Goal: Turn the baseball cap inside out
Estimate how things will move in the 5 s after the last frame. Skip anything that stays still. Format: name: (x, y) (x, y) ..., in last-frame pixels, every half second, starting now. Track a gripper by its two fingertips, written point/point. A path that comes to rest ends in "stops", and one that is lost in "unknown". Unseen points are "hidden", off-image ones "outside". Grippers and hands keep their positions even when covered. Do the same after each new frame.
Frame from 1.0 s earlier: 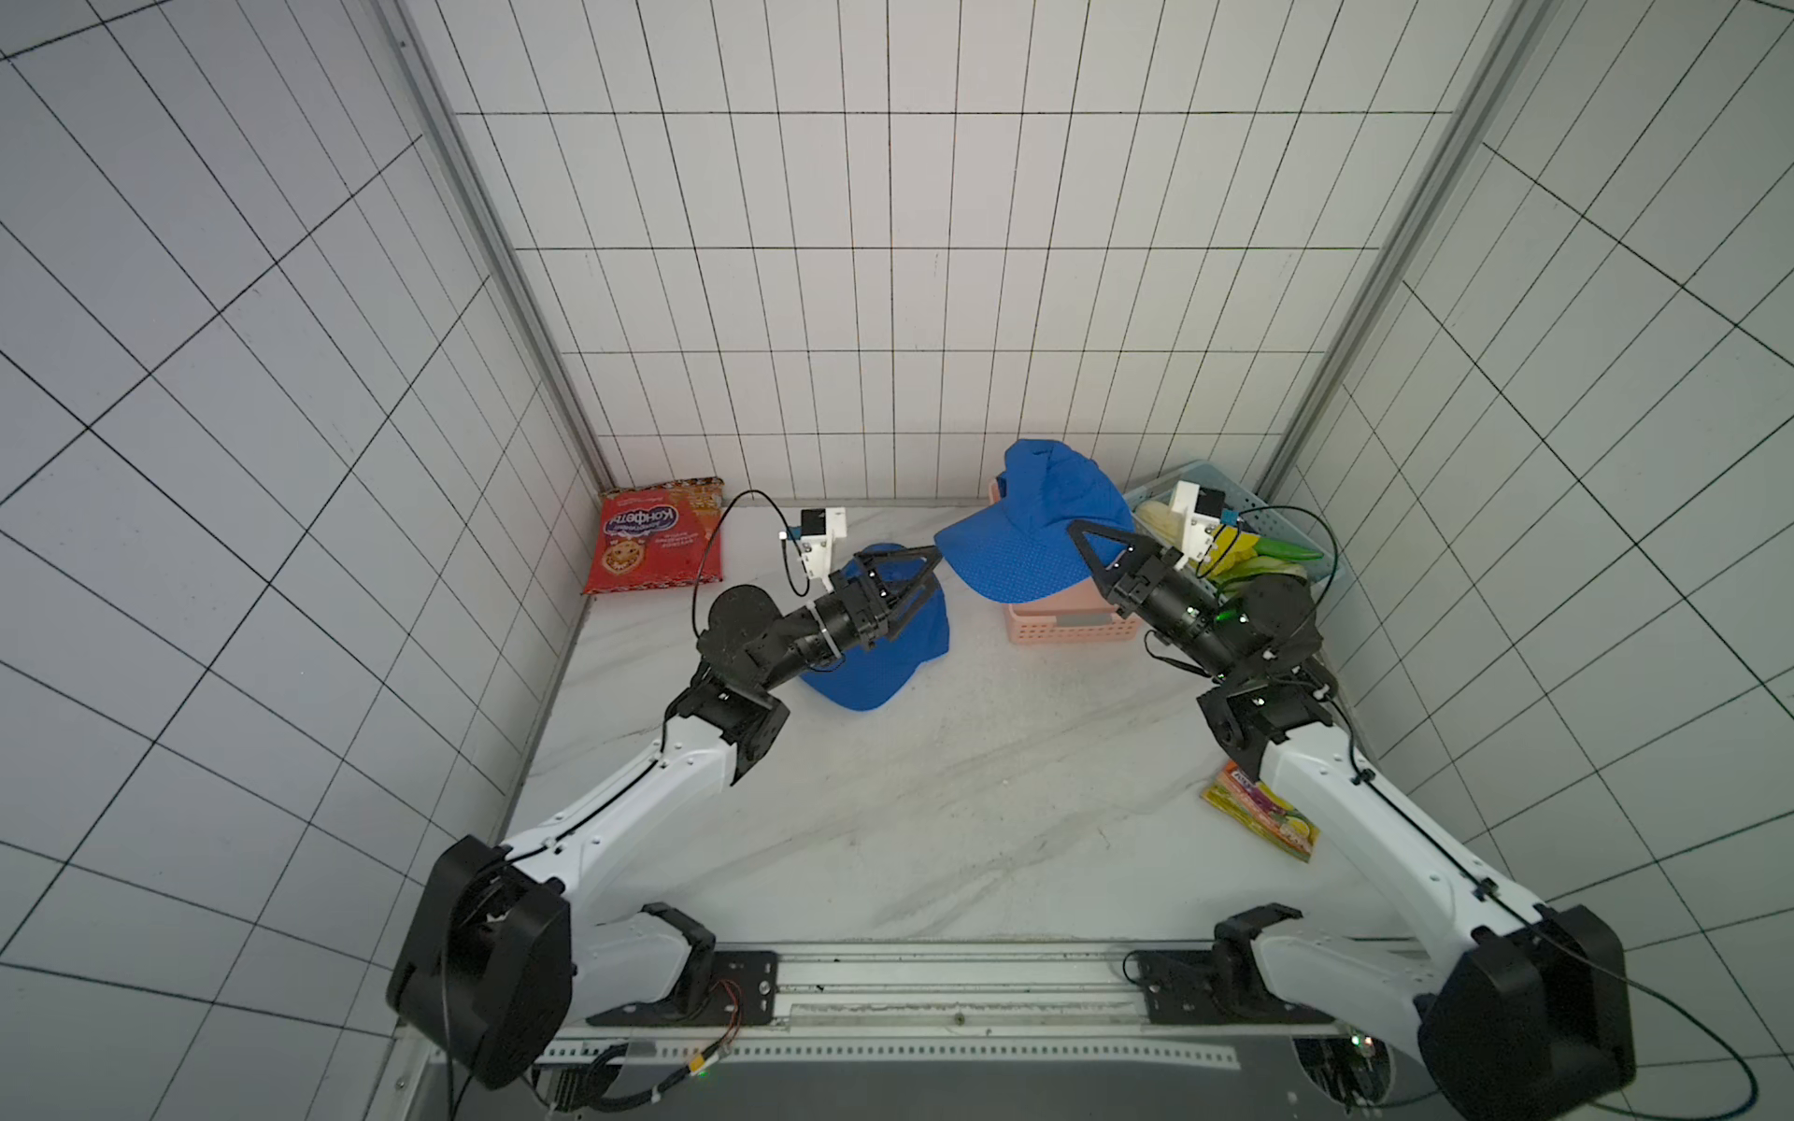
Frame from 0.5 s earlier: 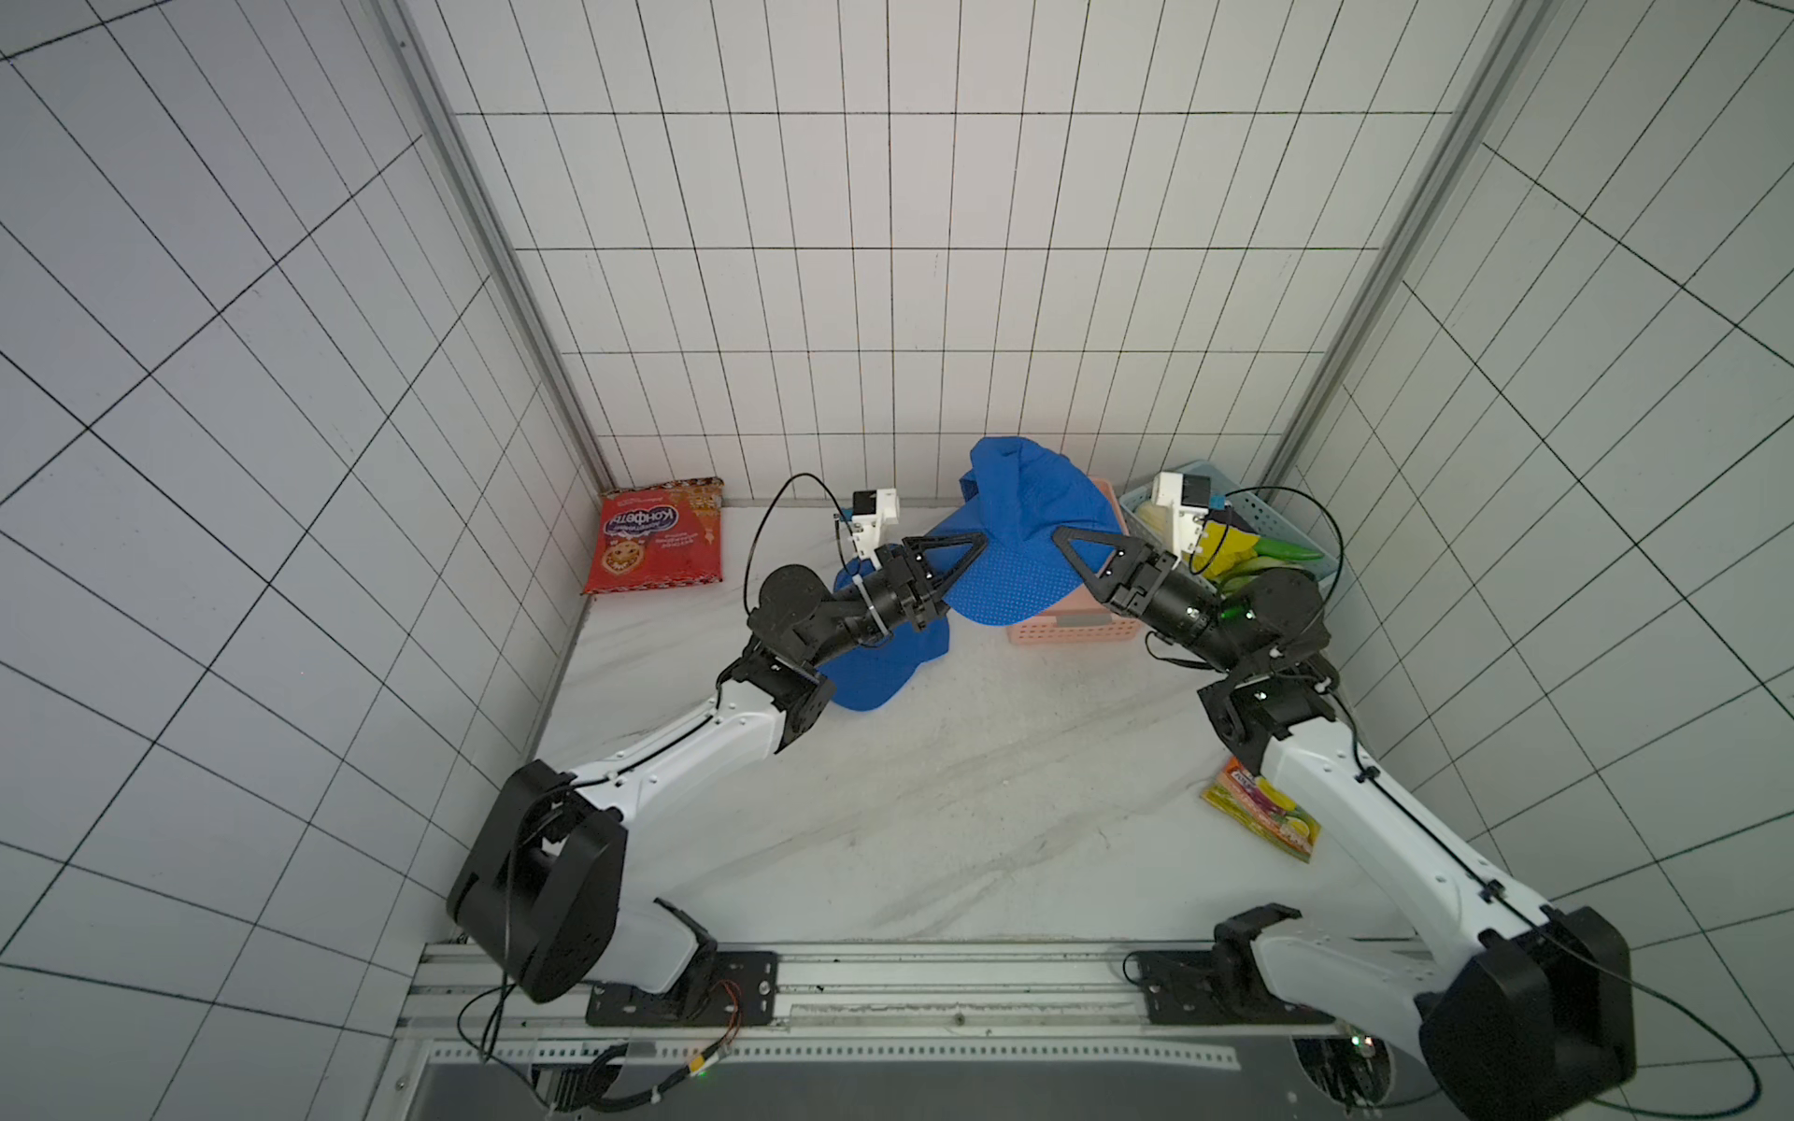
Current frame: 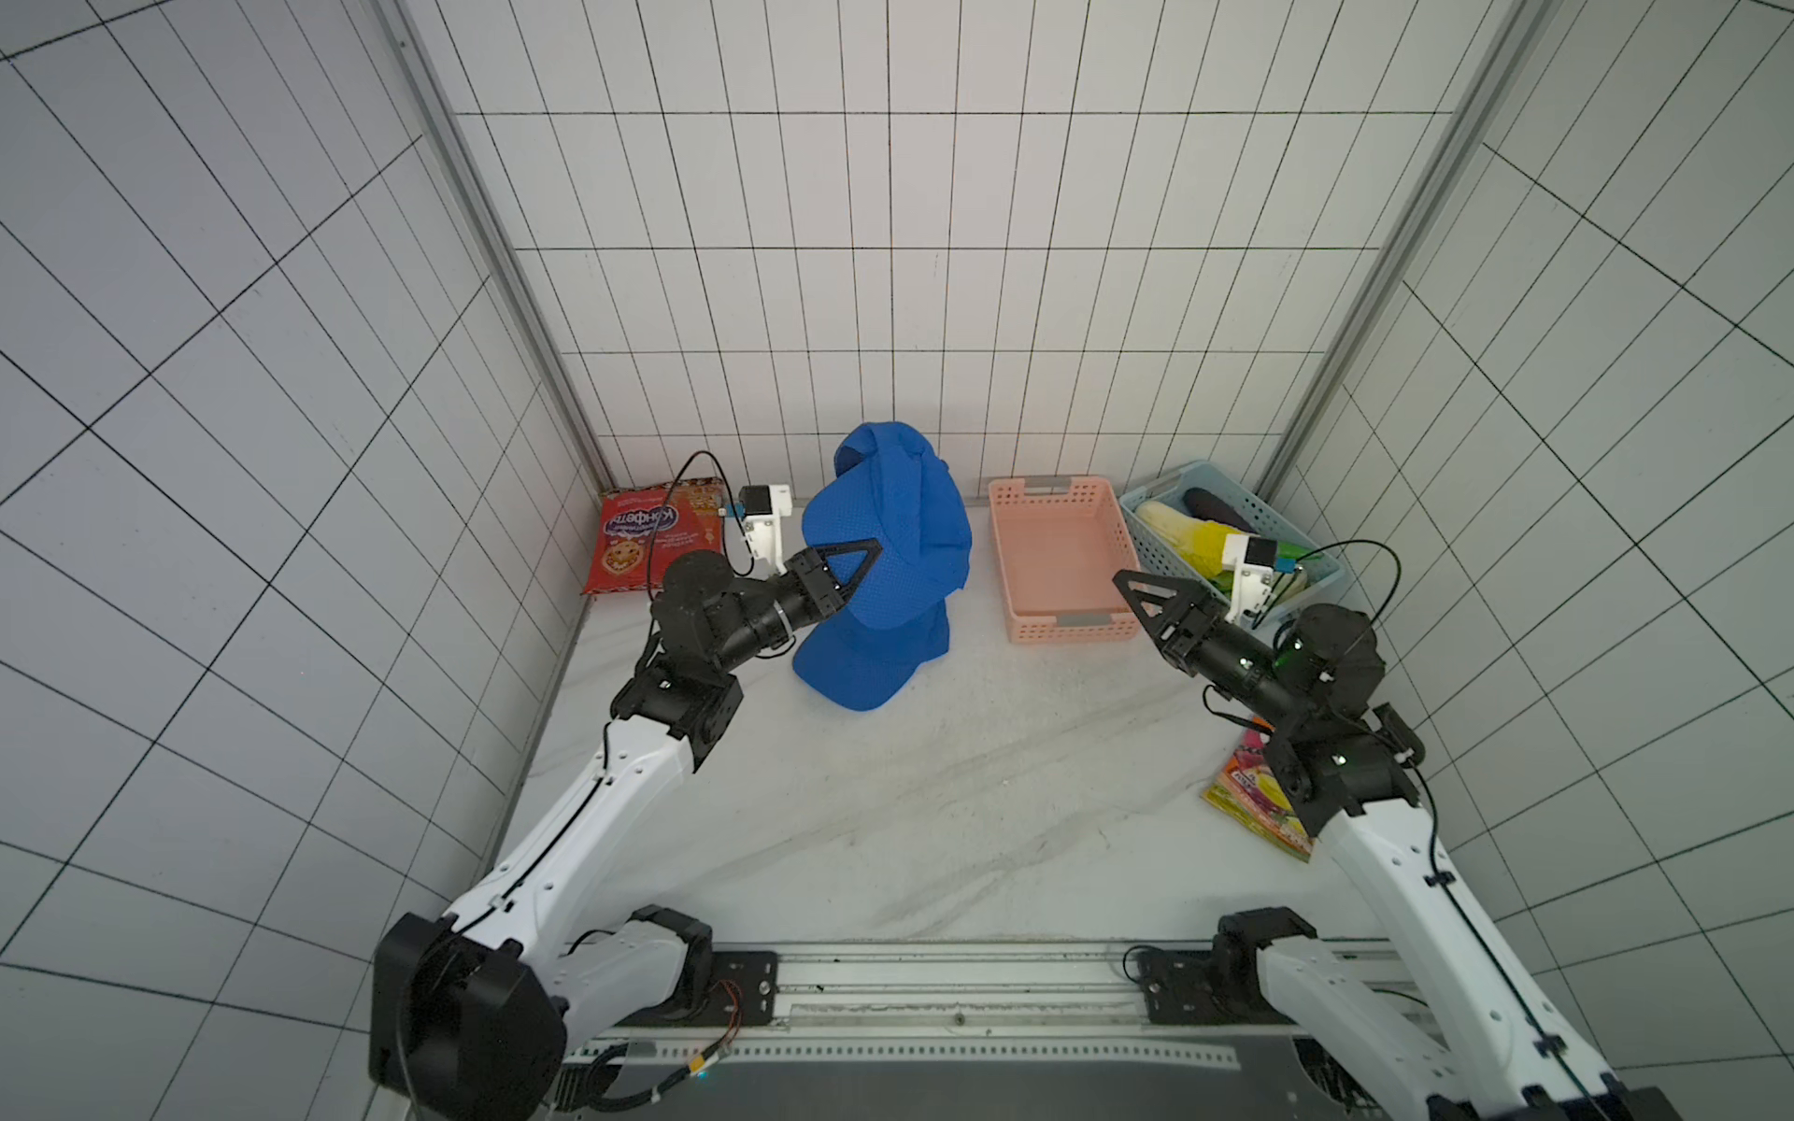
blue baseball cap: (889, 524) (945, 608) (952, 619) (953, 619) (948, 632) (928, 617) (939, 611) (950, 614) (990, 664) (983, 732) (942, 770)
robot's left gripper: (877, 550)/(879, 549) (914, 620)/(916, 621) (924, 632)/(925, 633) (923, 630)/(924, 631) (899, 637)/(900, 637) (894, 621)/(895, 621) (903, 614)/(903, 614) (911, 618)/(912, 618) (934, 655)/(938, 652) (940, 718)/(949, 710) (820, 798)/(861, 767)
robot's right gripper: (1115, 575)/(1127, 595) (1075, 572)/(1084, 573) (1041, 586)/(1049, 586) (1036, 592)/(1037, 593) (1044, 607)/(1045, 607) (1066, 577)/(1072, 586) (1029, 596)/(1028, 608) (1032, 583)/(1032, 588) (1040, 597)/(1043, 597) (1034, 683)/(1043, 679) (978, 729)/(1010, 706)

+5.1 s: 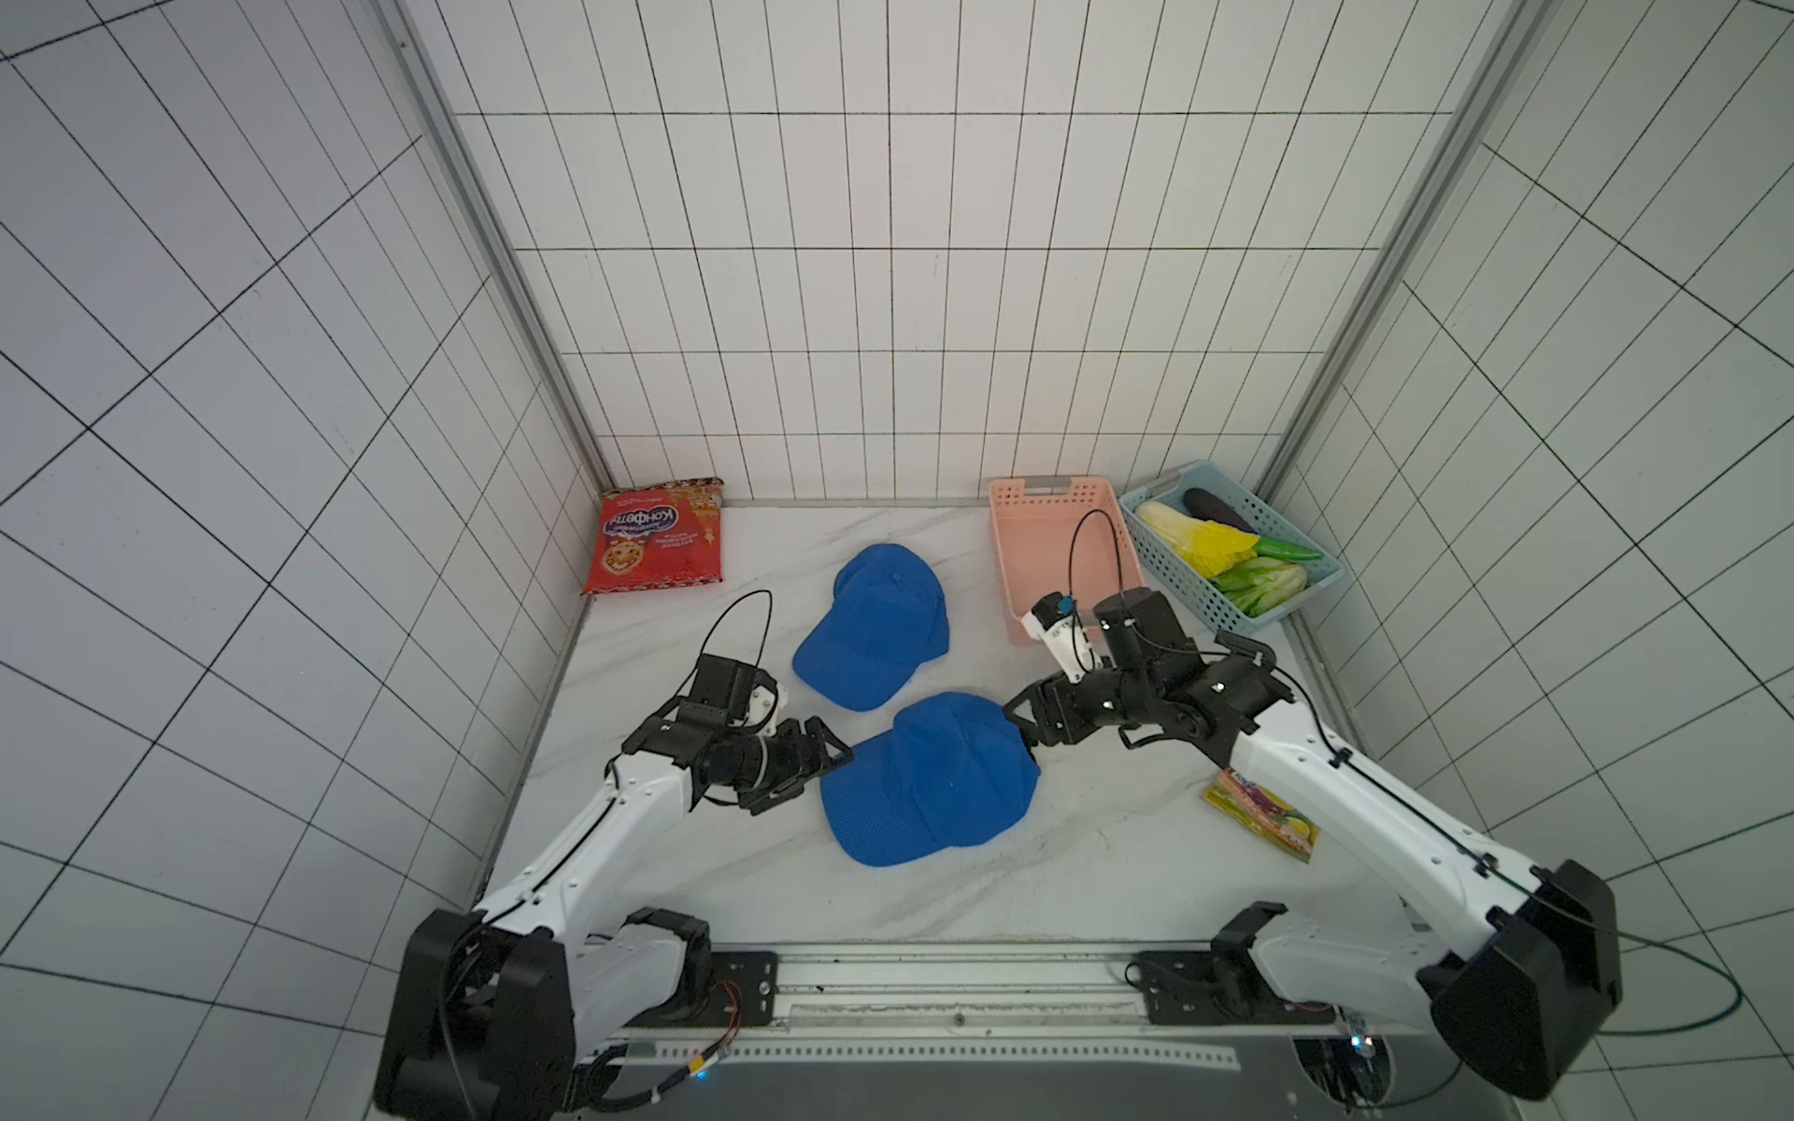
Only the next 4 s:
robot's left gripper: (804, 787)/(850, 758) (878, 756)/(916, 758) (885, 777)/(925, 779) (876, 781)/(915, 776) (833, 702)/(884, 700) (644, 649)/(707, 617) (671, 657)/(736, 639) (663, 645)/(729, 625) unknown
robot's right gripper: (1005, 713)/(1037, 696) (1009, 758)/(1035, 745) (998, 747)/(1002, 744) (1029, 734)/(1030, 733) (1063, 681)/(1110, 675) (1225, 649)/(1293, 688) (1208, 671)/(1279, 698) (1175, 637)/(1243, 649) unknown

